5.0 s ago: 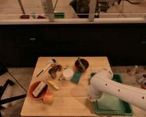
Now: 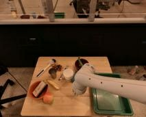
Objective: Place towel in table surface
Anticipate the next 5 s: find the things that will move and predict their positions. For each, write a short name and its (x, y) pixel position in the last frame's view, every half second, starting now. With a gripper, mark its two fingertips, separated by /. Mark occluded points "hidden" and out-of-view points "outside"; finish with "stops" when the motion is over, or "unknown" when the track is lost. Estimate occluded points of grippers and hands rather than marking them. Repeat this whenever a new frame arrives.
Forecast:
small blue-gray towel: (75, 93) (75, 93) (75, 93) (75, 93) (74, 93) (74, 94) (73, 94) (73, 95) stops
robot's right gripper: (75, 96)/(73, 95) (76, 96)/(73, 93) (76, 96)/(73, 93) (76, 95)/(73, 93) (74, 95)/(73, 94) (73, 97)/(72, 96) (72, 98)/(71, 97) (72, 99)/(70, 99) (73, 100)/(69, 98) (75, 101)/(67, 97) (79, 103)/(64, 95)

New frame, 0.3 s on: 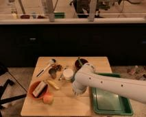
small blue-gray towel: (75, 93) (75, 93) (75, 93) (74, 93) (74, 94) (73, 94) (73, 95) (73, 95) (73, 95) (73, 95) (73, 97)
robot's right gripper: (75, 96)/(73, 94) (76, 96)/(73, 93) (76, 95)/(73, 93) (75, 95)/(74, 94) (74, 96)/(73, 95) (72, 97)/(71, 97) (72, 99)/(71, 98) (73, 101)/(68, 98) (73, 100)/(69, 98) (78, 102)/(65, 95) (79, 103)/(64, 95)

